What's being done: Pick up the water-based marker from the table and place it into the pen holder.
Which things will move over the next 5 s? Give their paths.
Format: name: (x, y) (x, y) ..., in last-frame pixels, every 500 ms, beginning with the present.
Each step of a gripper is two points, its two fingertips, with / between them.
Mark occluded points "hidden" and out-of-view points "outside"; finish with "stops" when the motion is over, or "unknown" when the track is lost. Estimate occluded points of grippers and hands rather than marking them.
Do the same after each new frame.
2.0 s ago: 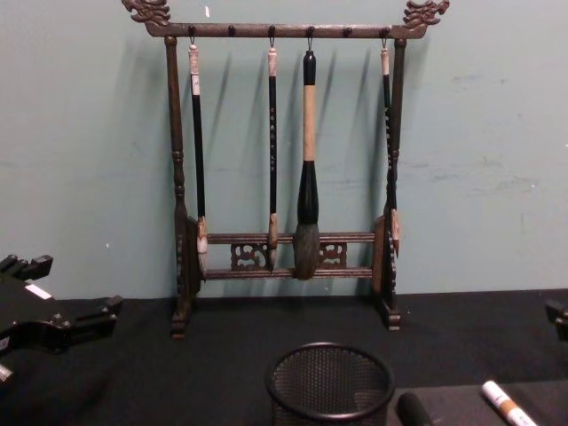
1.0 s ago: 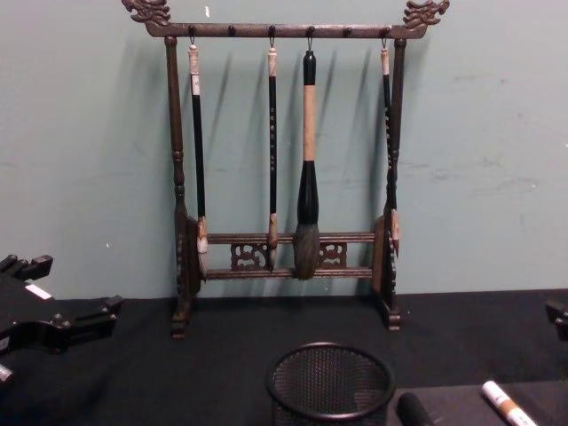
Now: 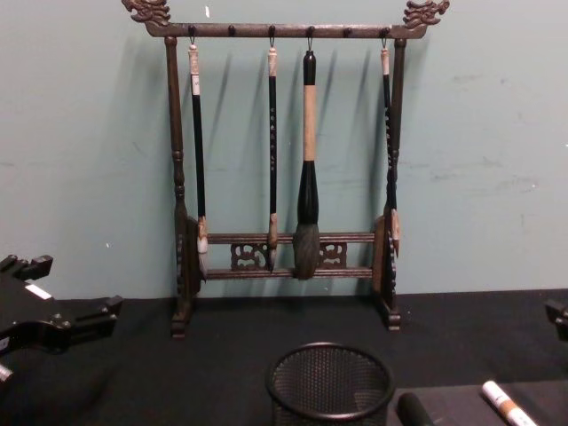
robot's right gripper: (555, 309)/outside (555, 309)/outside (542, 309)/outside (503, 336)/(563, 307) (482, 381)/(541, 351) (479, 411)/(538, 379) (480, 423)/(539, 392) outside/(539, 396) (481, 423)/(541, 394) (482, 419)/(542, 392) outside/(543, 400)

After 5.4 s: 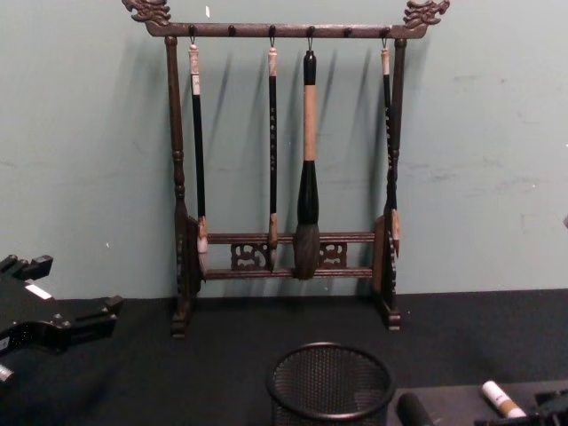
white paint marker: (524, 422) (523, 423) (520, 423) (523, 416) (502, 328) (451, 295) (393, 282) (335, 268) (313, 293) (300, 309) (293, 352)
robot's right gripper: outside/(543, 402) outside/(535, 405) (506, 420)/(523, 411) (509, 416)/(520, 411) (476, 302)/(487, 297) (432, 209)/(441, 206) (354, 201)/(363, 198) (311, 233)/(319, 229) (288, 261)/(296, 256) (273, 277)/(281, 272) (270, 278)/(282, 271)

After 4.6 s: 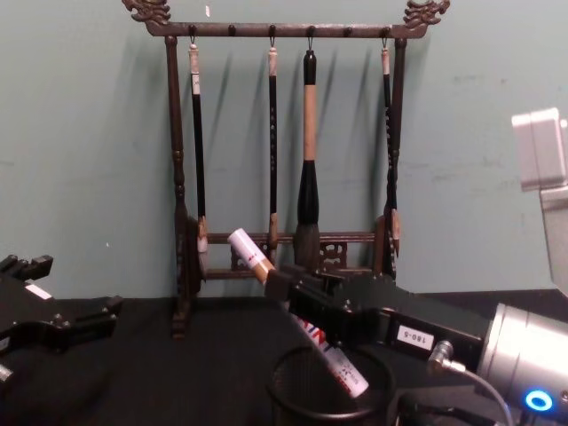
white paint marker: (297, 312) (297, 360) (311, 389) stops
robot's right gripper: (272, 280)/(281, 274) (266, 279)/(283, 269) (254, 285)/(293, 263) (300, 229)/(349, 208) (408, 248)/(463, 229) (440, 352)/(495, 325) (419, 411)/(473, 376) outside/(455, 389) outside/(448, 396) outside/(446, 403) outside/(445, 403)

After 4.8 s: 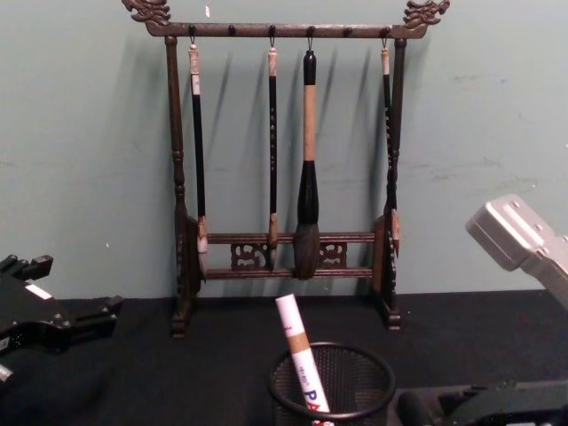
black and silver marker: (421, 422) (421, 422) (421, 424) (430, 422) (442, 403) (441, 314) (391, 255) (328, 256) (314, 281) (304, 300) (303, 345)
robot's right gripper: outside/(445, 402) outside/(440, 407) outside/(429, 415) outside/(427, 417) (415, 381)/(428, 373) (423, 279)/(437, 274) (369, 206)/(383, 201) (304, 217)/(319, 211) (285, 245)/(300, 239) (281, 261)/(296, 255) (273, 262)/(300, 251)

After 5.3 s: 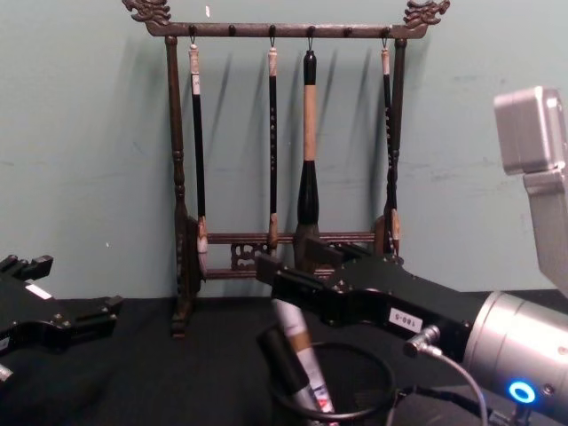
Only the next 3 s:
robot's right gripper: (264, 265)/(308, 247) (288, 228)/(346, 207) (423, 196)/(484, 181) (481, 295)/(545, 267) (471, 335)/(533, 299) stops

